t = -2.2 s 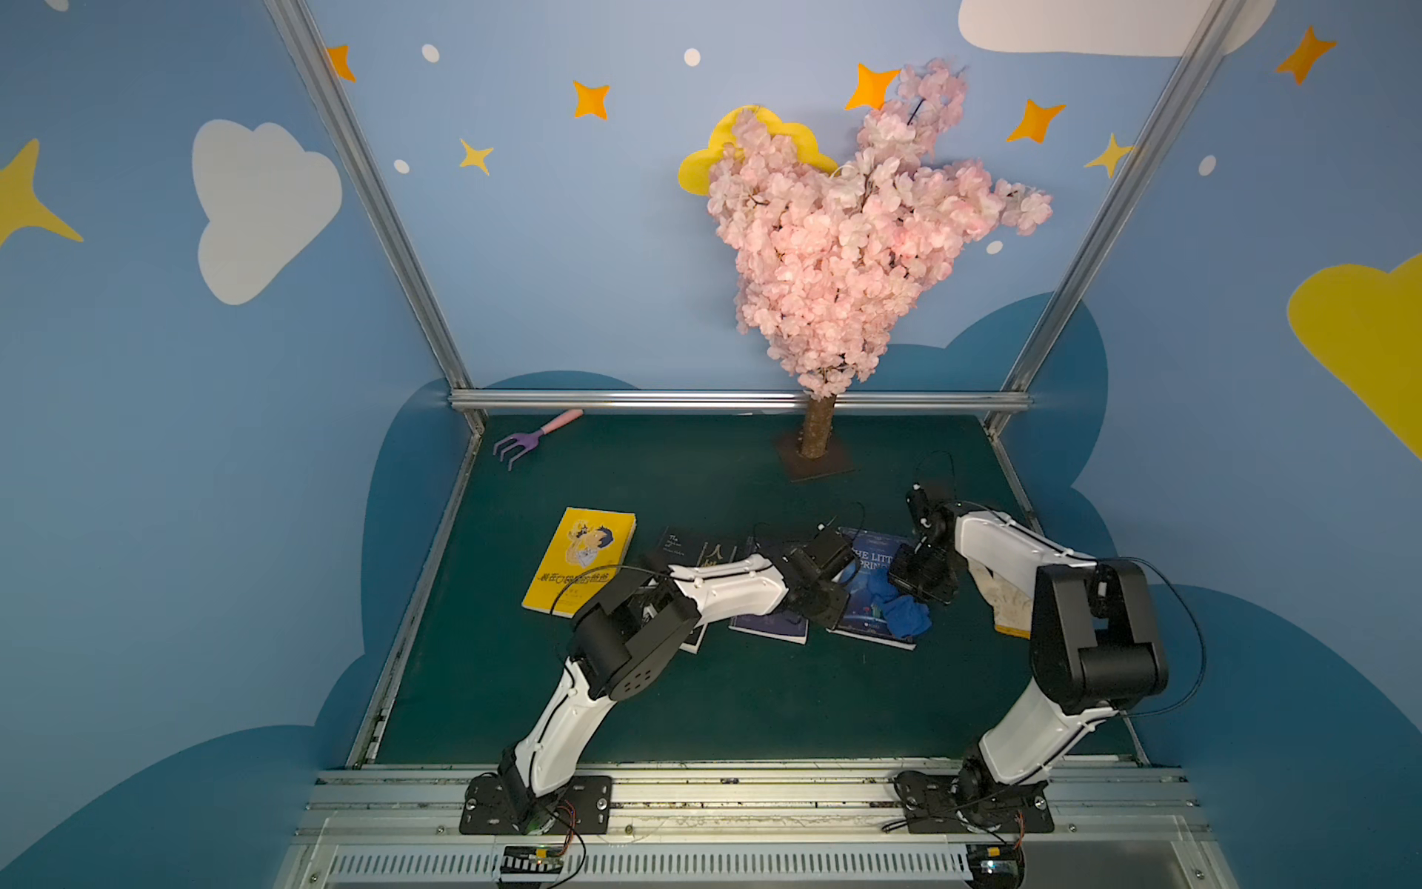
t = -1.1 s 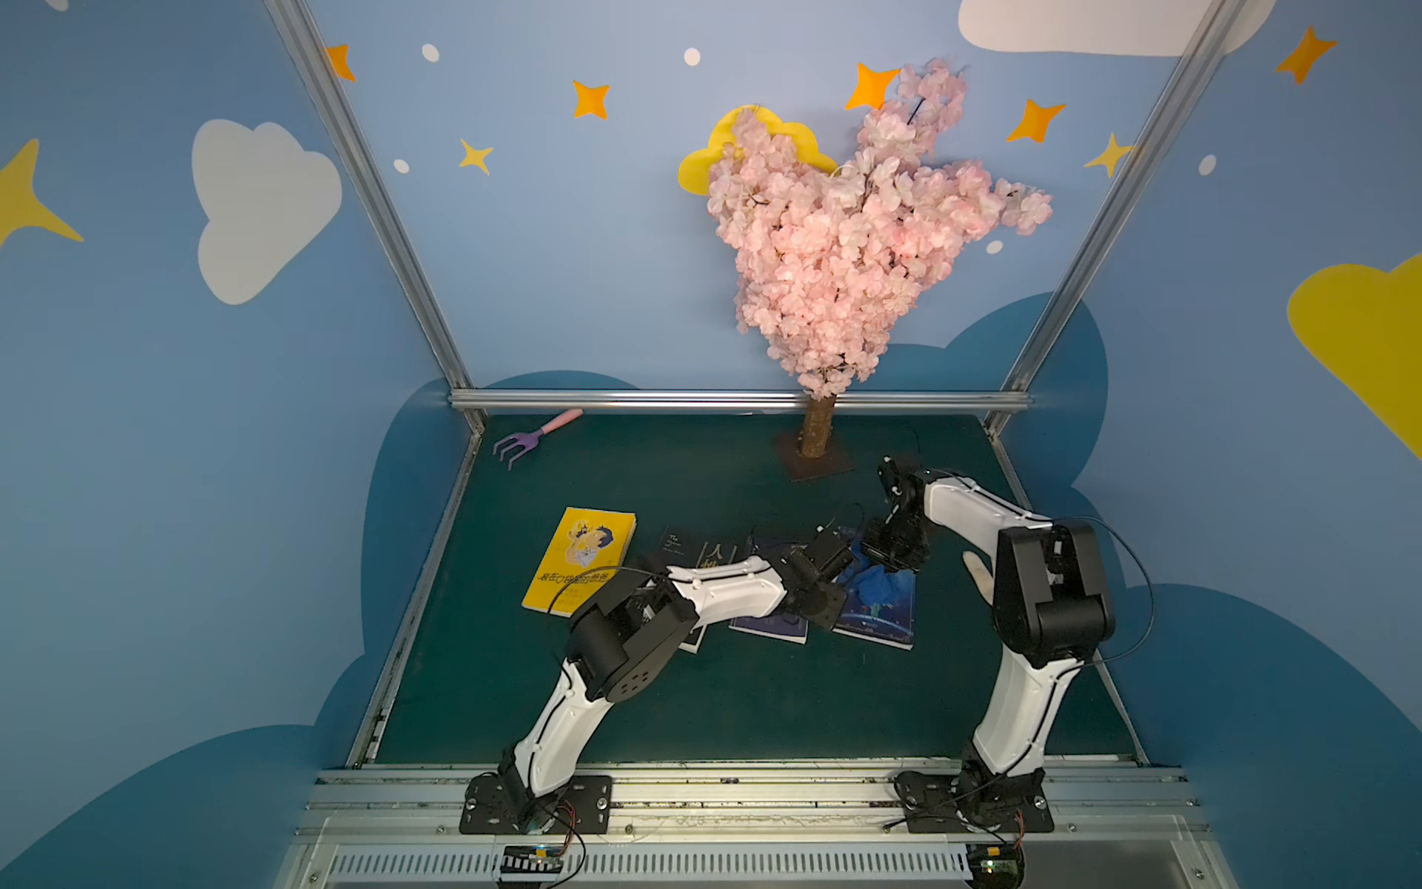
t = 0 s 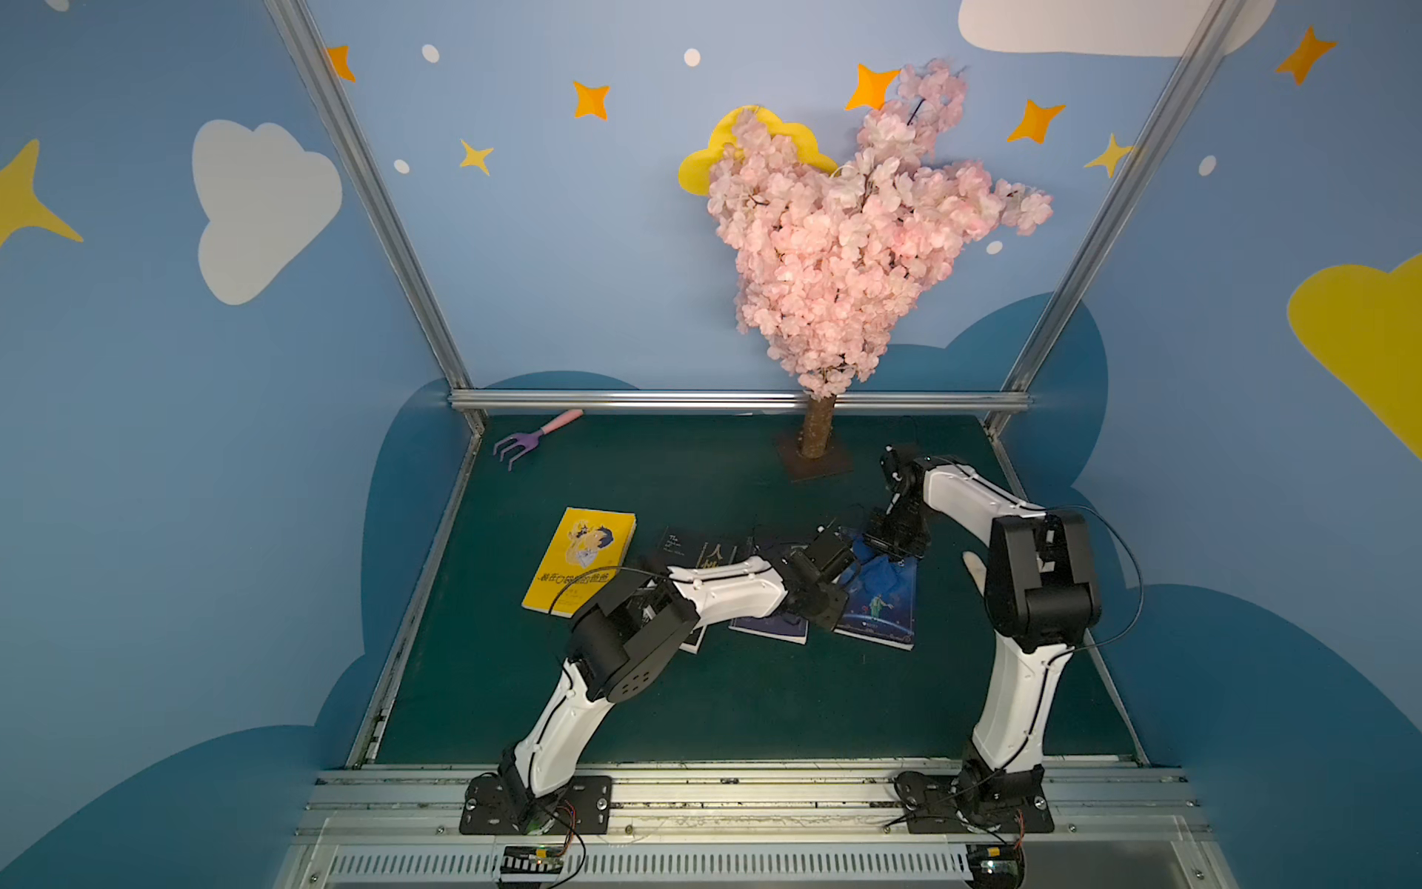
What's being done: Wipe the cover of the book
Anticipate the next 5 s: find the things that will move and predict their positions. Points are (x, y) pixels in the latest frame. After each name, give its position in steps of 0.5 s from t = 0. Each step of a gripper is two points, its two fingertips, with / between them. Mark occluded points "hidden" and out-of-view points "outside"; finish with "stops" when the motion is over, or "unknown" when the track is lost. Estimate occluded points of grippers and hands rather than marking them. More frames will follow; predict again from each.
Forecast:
blue cloth: (878, 562) (877, 586) (872, 607) (872, 619) (885, 597) (897, 598) (898, 586) (895, 580) (900, 582) (908, 553) (906, 526)
left gripper: (835, 625)/(842, 611) (834, 625)/(841, 611) (832, 626)/(839, 612) (831, 627)/(838, 613) (832, 626)/(839, 612) (833, 625)/(840, 611) (835, 629)/(841, 616) (835, 631)/(842, 618) (816, 623)/(824, 610) (739, 599)/(747, 587) (667, 585)/(674, 574)
right gripper: (873, 547)/(884, 556) (873, 567)/(884, 576) (867, 586)/(878, 595) (867, 598)/(878, 607) (883, 577)/(894, 586) (897, 580)/(908, 589) (896, 567)/(907, 575) (894, 564)/(905, 570) (899, 571)/(910, 573) (900, 563)/(911, 561) (891, 555)/(902, 550)

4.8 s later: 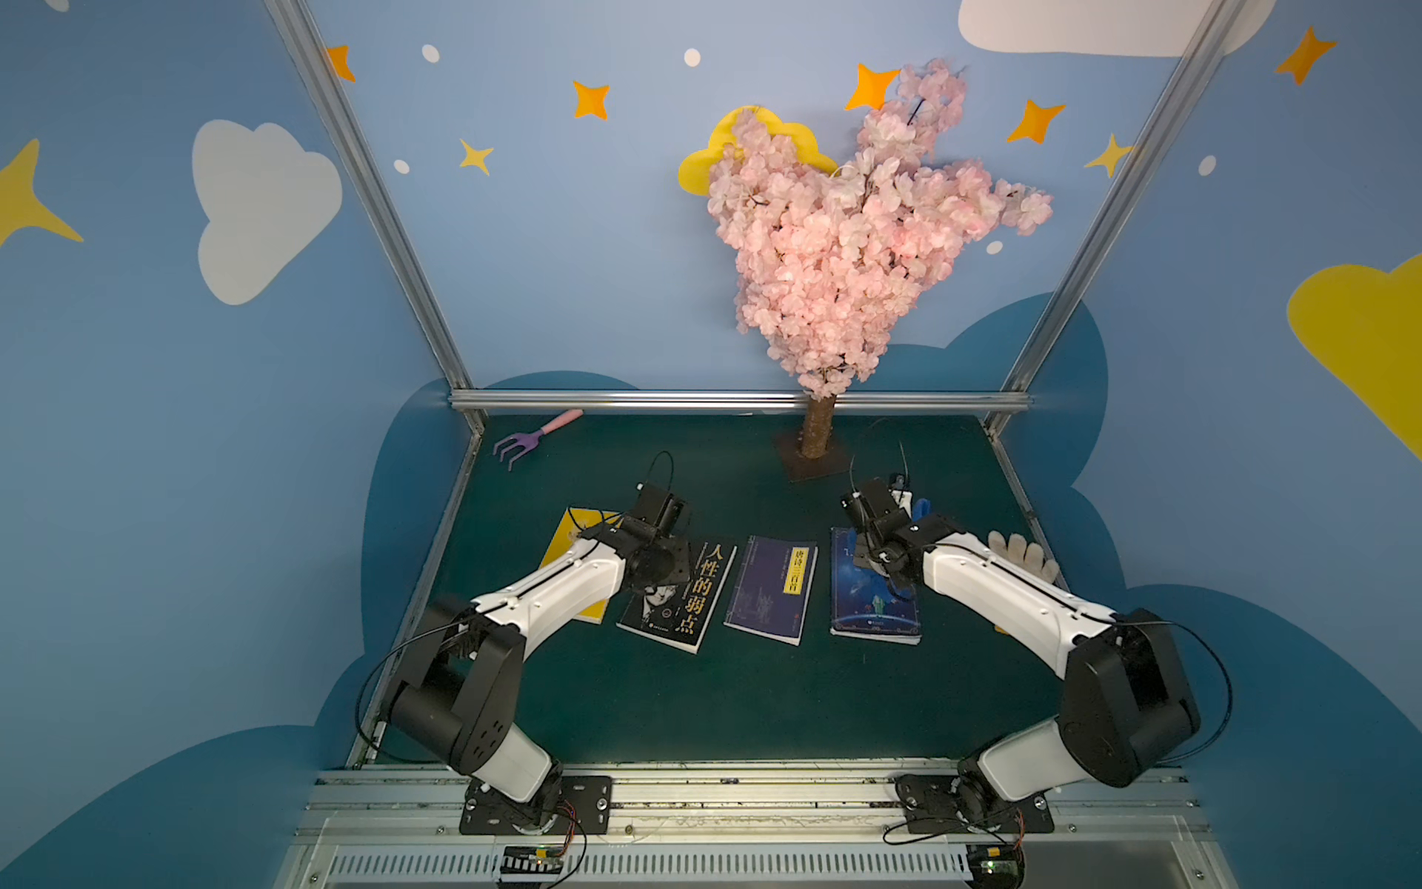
blue cloth: (909, 527) (902, 525) (902, 525) (889, 518) (778, 600) (755, 589) (747, 588) (742, 605) (740, 621) (748, 589) (748, 613)
purple book with yellow label: (771, 589) (771, 589) (771, 589) (798, 587) stops
black book with portrait: (680, 591) (680, 591) (687, 593) (720, 607) stops
left gripper: (678, 582)/(684, 571) (655, 589)/(662, 578) (671, 598)/(678, 587) (704, 618)/(711, 607) (673, 602)/(678, 591) (683, 591)/(687, 580) stops
right gripper: (895, 556)/(907, 551) (886, 553)/(898, 549) (886, 553)/(898, 549) (878, 547)/(889, 542) (769, 593)/(782, 593) (748, 579)/(762, 579) (740, 577)/(753, 577) (735, 595)/(748, 595) (732, 612)/(745, 612) (743, 578)/(757, 578) (741, 600)/(754, 602)

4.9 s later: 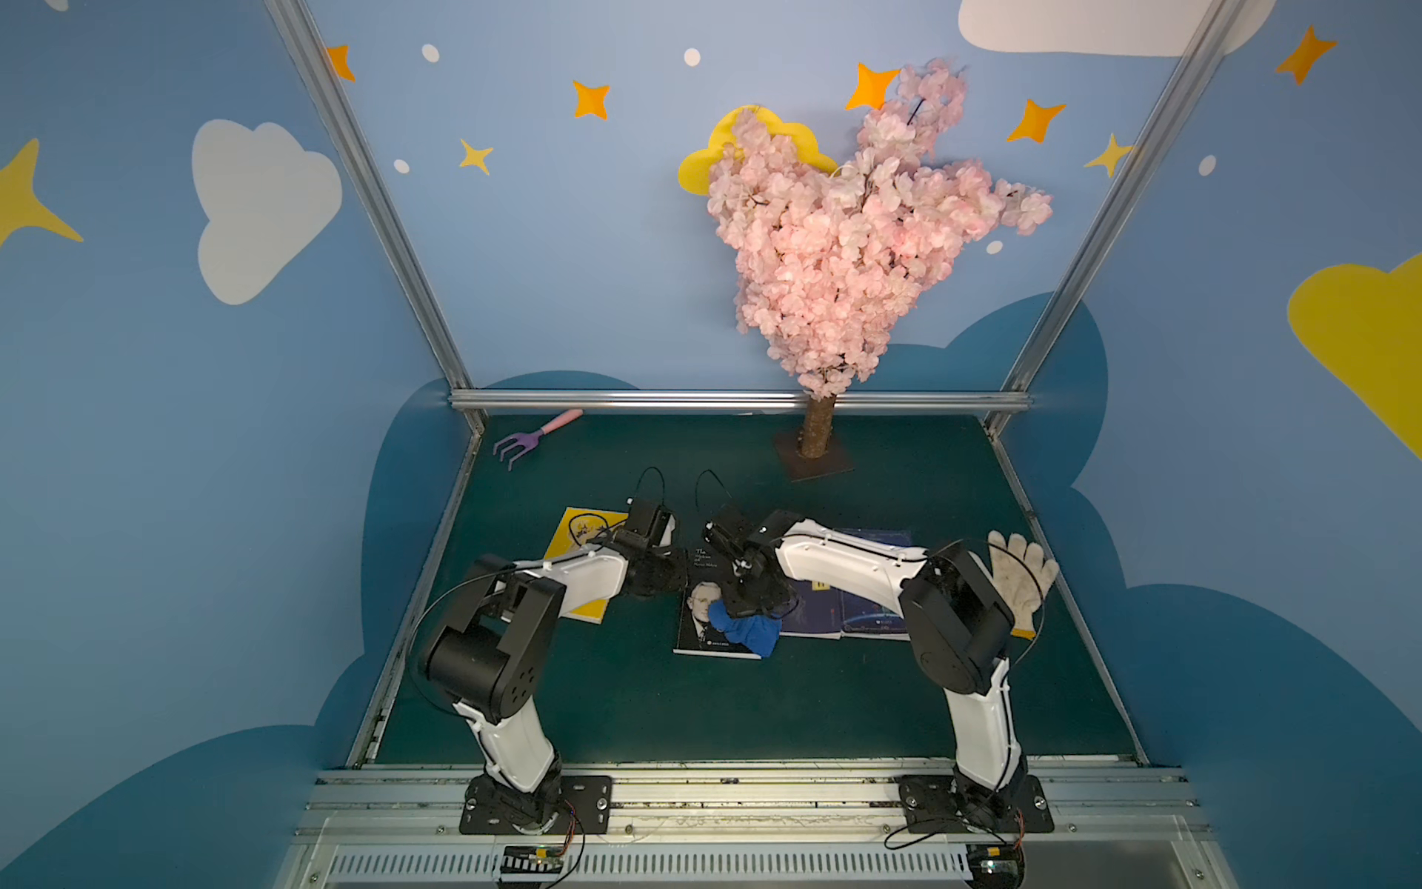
blue cloth: (747, 627) (750, 576) (747, 602) (750, 580) (747, 580) (742, 625) (733, 567) (732, 582) (731, 578) (742, 574) (727, 567)
right gripper: (740, 613)/(753, 616) (744, 565)/(757, 567) (740, 591)/(753, 593) (744, 569)/(757, 571) (740, 567)/(753, 569) (731, 616)/(744, 616) (729, 551)/(742, 553) (727, 568)/(741, 570) (728, 566)/(741, 568) (738, 561)/(751, 563) (722, 555)/(735, 557)

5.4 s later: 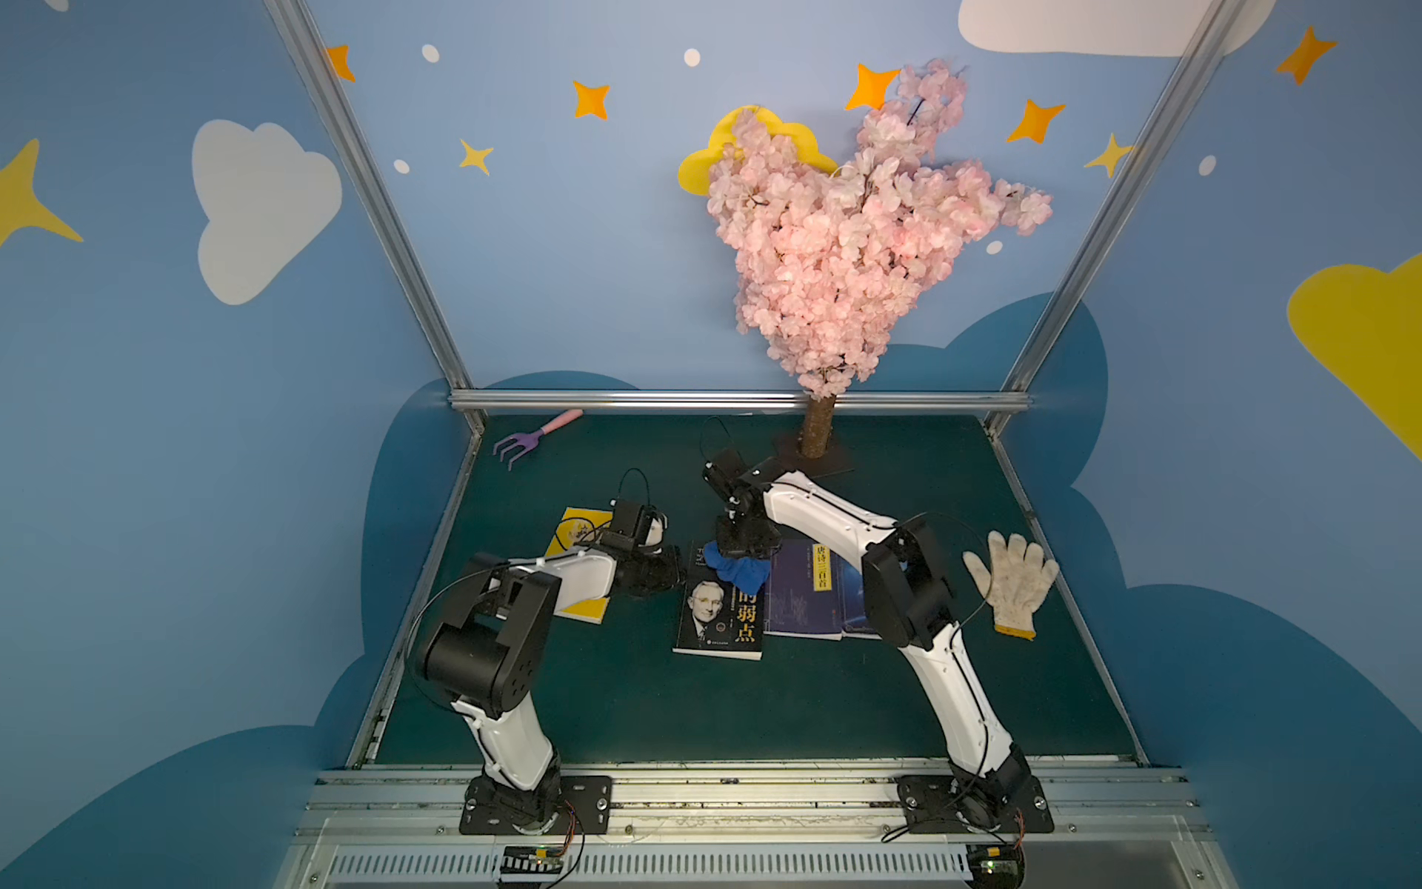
blue cloth: (738, 567) (746, 576) (742, 591) (714, 617) (700, 626) (714, 625) (716, 629) (728, 627) (736, 627) stops
right gripper: (731, 553)/(744, 556) (742, 562)/(755, 564) (738, 579)/(751, 581) (709, 607)/(723, 610) (697, 618)/(710, 621) (713, 618)/(727, 621) (712, 622)/(725, 624) (723, 618)/(737, 620) (730, 617)/(743, 619) stops

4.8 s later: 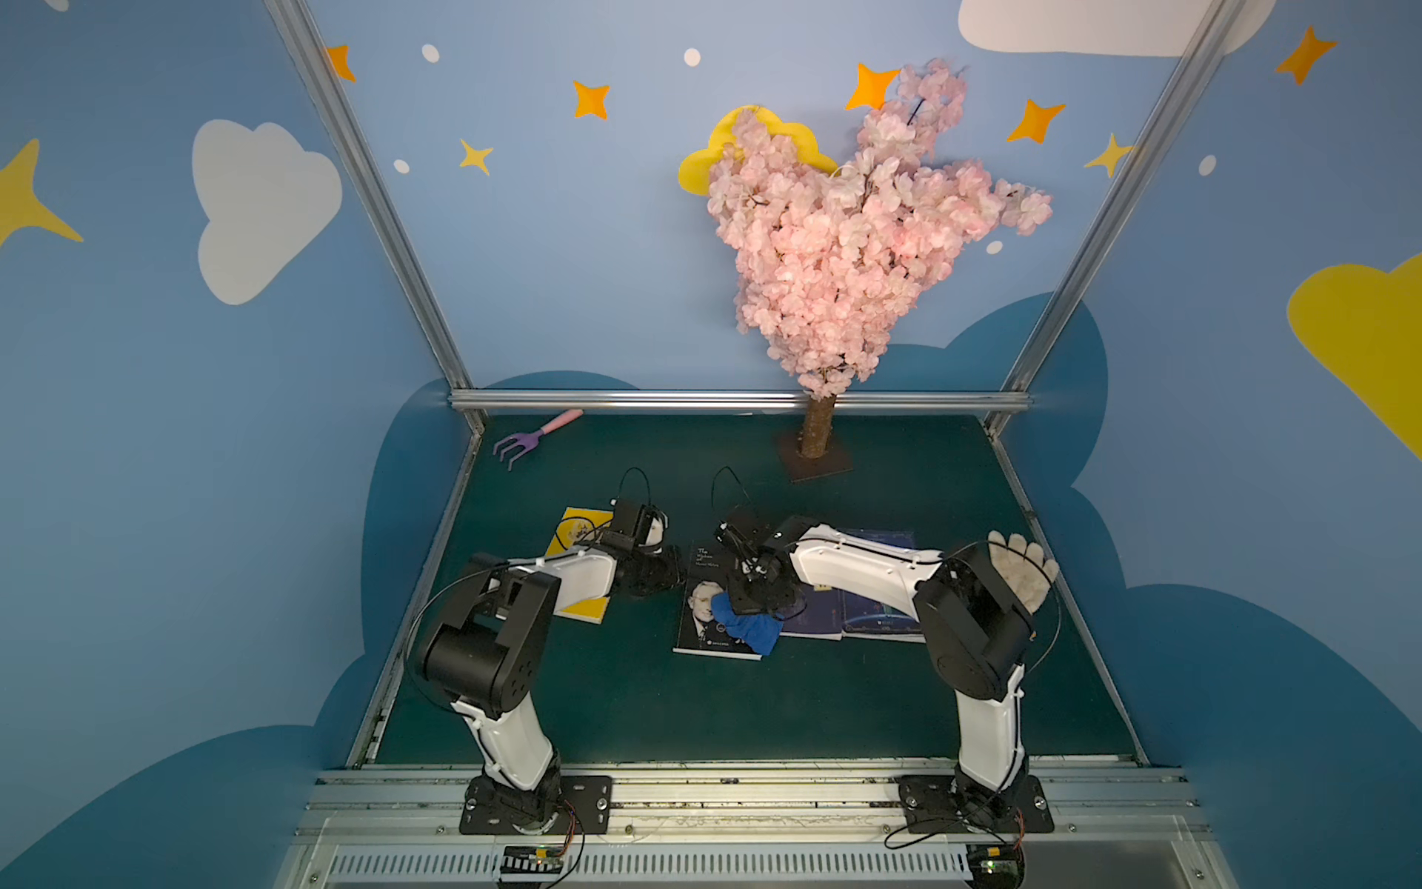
blue cloth: (747, 622) (740, 622) (746, 622) (737, 622) (747, 613) (731, 583) (730, 575) (735, 576) (732, 582) (718, 569) (704, 570)
yellow book: (580, 562) (580, 562) (580, 562) (580, 562) (580, 562) (580, 562) (580, 562) (580, 562) (588, 562) (619, 561) (642, 560)
left gripper: (682, 585)/(687, 573) (682, 585)/(687, 573) (682, 585)/(687, 573) (680, 586)/(685, 575) (663, 581)/(665, 570) (605, 541)/(601, 530) (572, 545)/(568, 533) (560, 550)/(557, 539) (563, 549)/(559, 538) (611, 565)/(606, 552) (634, 585)/(631, 571)
right gripper: (740, 611)/(753, 613) (731, 613)/(745, 615) (739, 612)/(752, 614) (728, 613)/(742, 615) (742, 602)/(755, 604) (730, 573)/(743, 574) (731, 566)/(745, 568) (735, 567)/(749, 569) (732, 570)/(745, 572) (719, 557)/(733, 559) (704, 559)/(717, 561)

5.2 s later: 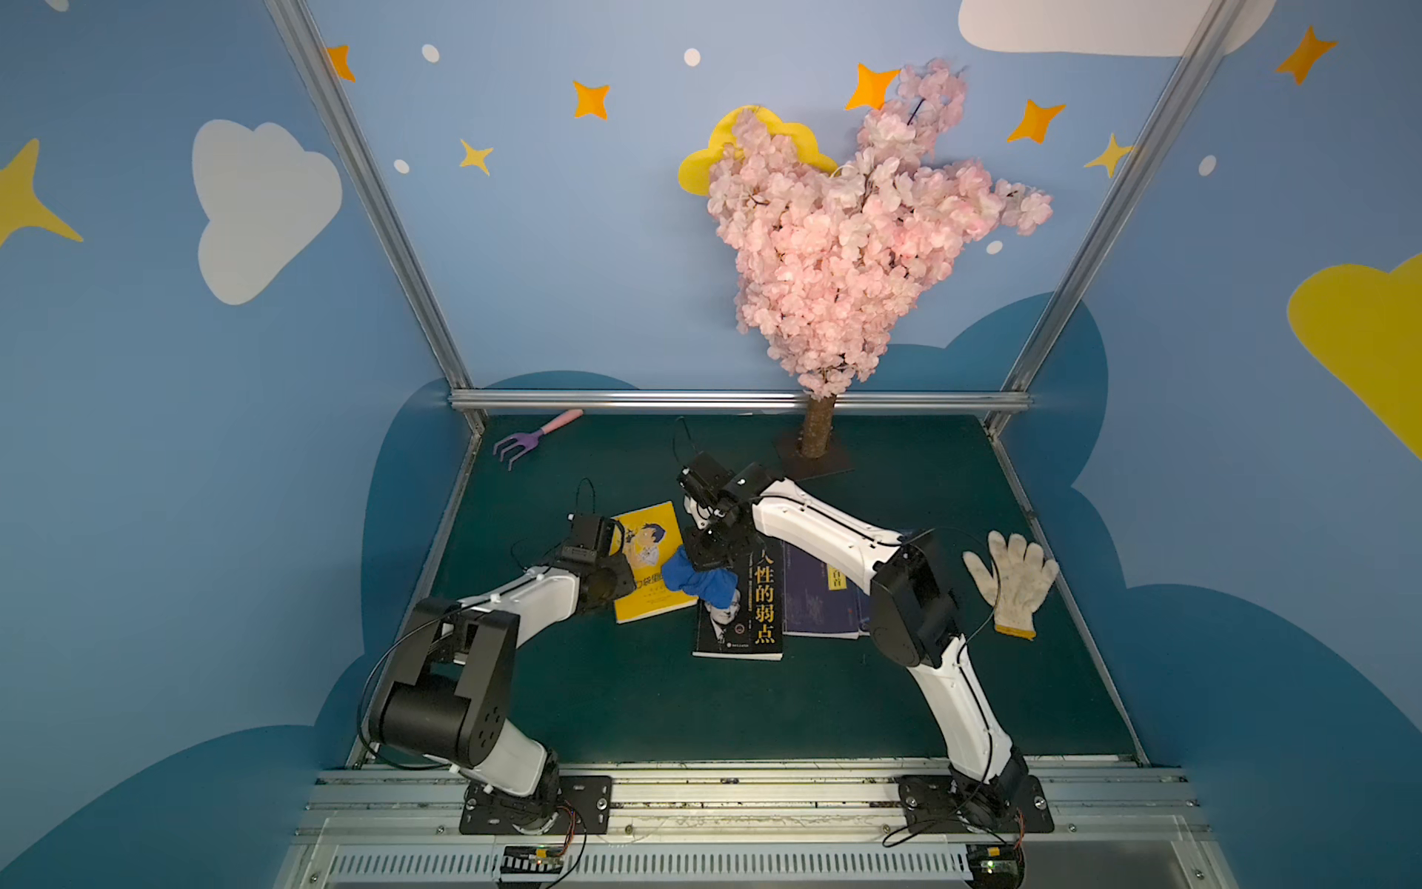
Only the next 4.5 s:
blue cloth: (700, 578) (687, 554) (685, 551) (690, 577) (682, 562) (677, 572) (675, 576) stops
right gripper: (698, 567)/(711, 569) (687, 541)/(700, 543) (684, 540)/(697, 542) (681, 567)/(695, 569) (675, 552)/(688, 555) (671, 561)/(684, 563) stops

